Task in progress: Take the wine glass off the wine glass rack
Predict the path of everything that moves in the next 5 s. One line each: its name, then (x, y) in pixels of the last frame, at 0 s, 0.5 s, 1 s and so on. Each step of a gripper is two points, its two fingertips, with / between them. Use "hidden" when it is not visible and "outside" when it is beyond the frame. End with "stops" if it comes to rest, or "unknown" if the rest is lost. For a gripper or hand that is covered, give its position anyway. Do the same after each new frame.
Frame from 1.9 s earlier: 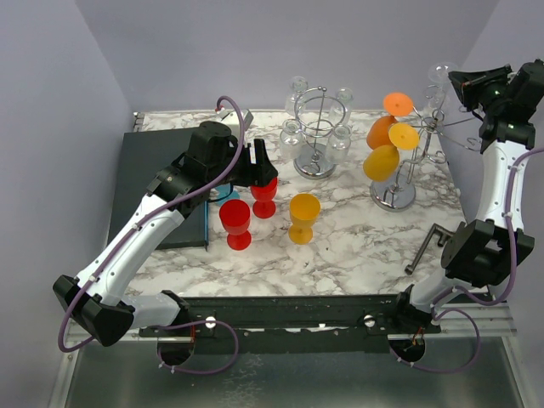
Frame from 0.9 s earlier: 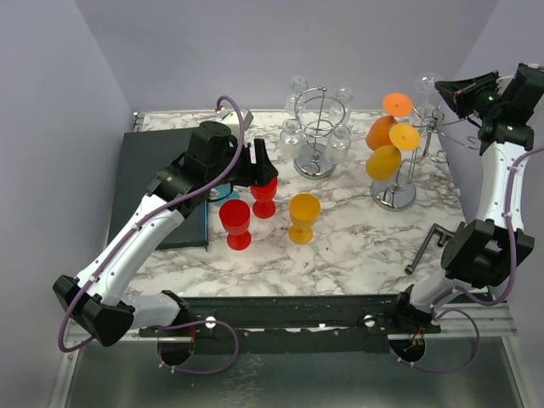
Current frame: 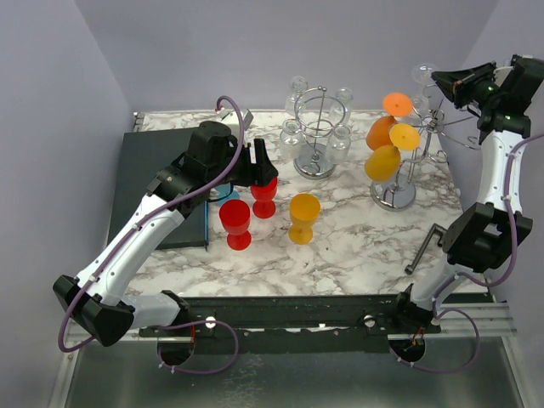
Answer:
clear wine glass: (422, 92) (415, 74) (409, 52) (385, 42) (329, 60) (298, 71) (287, 71) (276, 71) (269, 76) (266, 88) (259, 145)
robot's left gripper: (257, 170)/(278, 172) (258, 170)/(279, 171) (260, 143)/(280, 142) (276, 102)/(291, 98) (280, 99)/(288, 94) (267, 89)/(266, 85) (266, 85)/(258, 81) (260, 82)/(248, 80) (248, 80)/(246, 80) (250, 92)/(249, 92) (251, 134)/(252, 133)
robot's right gripper: (434, 76)/(434, 76) (432, 57)/(432, 57) (431, 30)/(431, 30) (423, 18)/(423, 18) (348, 44)/(348, 44) (329, 46)/(329, 46) (328, 42)/(328, 42) (322, 41)/(322, 41) (321, 48)/(321, 49) (340, 50)/(343, 73) (375, 63)/(398, 80)

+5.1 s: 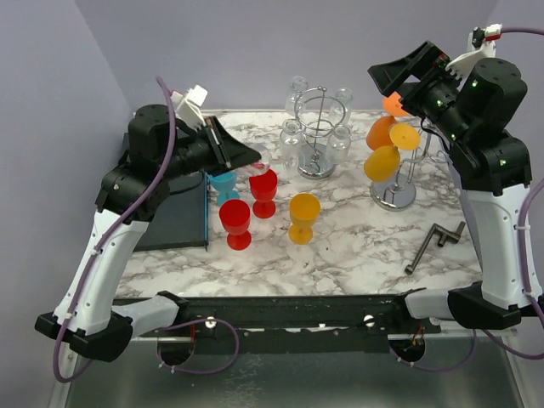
clear wine glass: (258, 158) (264, 193) (270, 223) (267, 228) stops
robot's left gripper: (258, 155)/(259, 154) (266, 213)/(268, 213) (276, 231)/(278, 232) (285, 235)/(287, 236) (283, 232)/(285, 233) (279, 231)/(287, 233) (274, 221)/(285, 225) (276, 199)/(291, 204) (276, 168)/(291, 171) (274, 166)/(290, 168) (271, 163)/(287, 164)
robot's right gripper: (373, 68)/(398, 84) (371, 73)/(398, 87) (360, 65)/(388, 79) (369, 57)/(394, 72) (371, 67)/(395, 82) (374, 65)/(399, 81) (375, 68)/(400, 82) (383, 79)/(409, 95) (408, 114)/(434, 135) (398, 149)/(409, 171) (407, 140)/(410, 157)

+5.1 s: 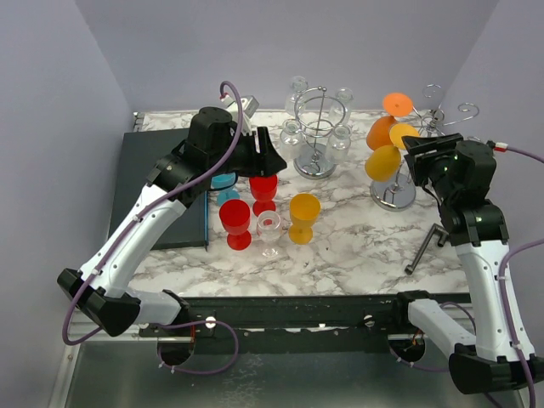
yellow wine glass: (389, 155) (388, 155) (394, 155) (397, 153) (393, 146) (396, 137) (405, 137) (408, 141) (408, 147) (403, 157) (379, 165)
robot's right gripper: (407, 138)/(410, 154) (408, 136)/(408, 148) (409, 140)/(409, 140) (407, 139)/(407, 139) (403, 131)/(403, 131) (406, 122)/(406, 122) (416, 122)/(416, 122) (419, 129)/(419, 129) (418, 135)/(418, 135) (415, 144)/(415, 144) (385, 149)/(385, 149)

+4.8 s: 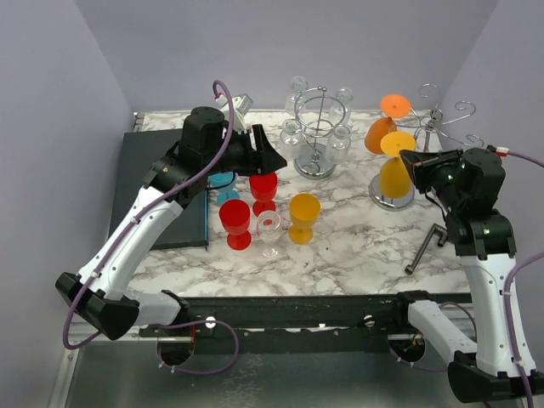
yellow wine glass: (396, 167) (351, 162) (330, 123) (309, 84) (298, 80) (293, 81) (287, 88) (281, 99) (284, 125) (312, 183) (322, 217)
robot's left gripper: (272, 162)/(286, 162) (273, 157)/(288, 155) (265, 135)/(278, 127) (273, 113)/(278, 103) (278, 106)/(275, 95) (276, 99)/(269, 93) (270, 96)/(267, 94) (268, 98)/(268, 98) (281, 121)/(281, 121) (319, 189)/(319, 189) (337, 232)/(337, 232)
robot's right gripper: (402, 153)/(402, 153) (365, 147)/(365, 147) (357, 91)/(357, 91) (340, 64)/(340, 64) (329, 61)/(329, 61) (329, 60)/(329, 60) (326, 73)/(326, 73) (335, 74)/(331, 98) (359, 70)/(371, 91) (381, 50)/(405, 69) (419, 55)/(444, 77)

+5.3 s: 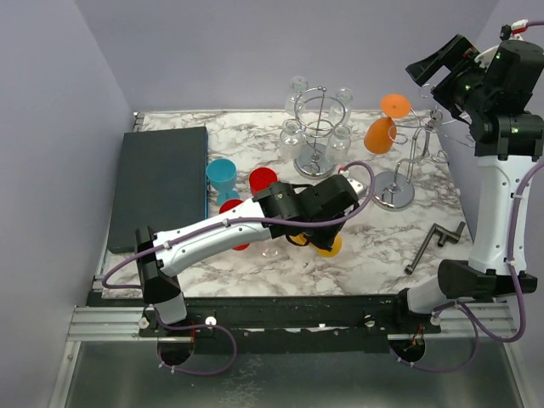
yellow wine glass: (320, 225) (311, 239) (305, 247) (299, 255) stops
robot's left gripper: (331, 243)/(331, 243) (314, 259)/(314, 259) (309, 266)/(309, 266) (305, 263)/(312, 270) (302, 258)/(316, 270) (307, 243)/(325, 258) (298, 204)/(319, 214) (279, 170)/(299, 175) (277, 170)/(297, 174) stops
robot's right gripper: (411, 67)/(435, 88) (410, 68)/(433, 89) (405, 72)/(428, 92) (405, 72)/(427, 92) (404, 72)/(426, 92) (403, 74)/(424, 93) (398, 90)/(417, 106) (398, 104)/(412, 119) (399, 105)/(408, 118) (400, 105)/(406, 115) (401, 106)/(403, 111)

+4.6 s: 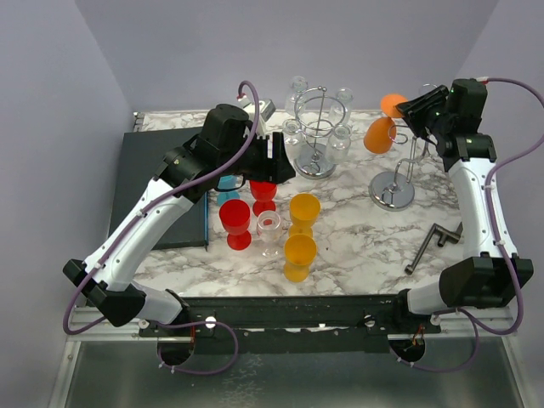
orange wine glass: (384, 126) (386, 126) (391, 122) (393, 119) (394, 116) (400, 114) (401, 117) (394, 123) (383, 122) (375, 106) (362, 93)
robot's left gripper: (275, 169)/(295, 173) (274, 168)/(293, 171) (274, 167)/(292, 171) (272, 166)/(291, 169) (271, 166)/(290, 169) (271, 166)/(289, 169) (271, 166)/(290, 170) (272, 167)/(290, 170) (273, 166)/(291, 169) (278, 158)/(296, 159) (292, 142)/(308, 140)
robot's right gripper: (400, 106)/(405, 115) (402, 107)/(403, 109) (405, 103)/(405, 103) (403, 97)/(403, 97) (405, 95)/(405, 95) (413, 95)/(413, 95) (417, 99)/(417, 99) (406, 104)/(406, 104) (394, 104)/(394, 104) (391, 89)/(391, 89) (384, 71)/(384, 71)

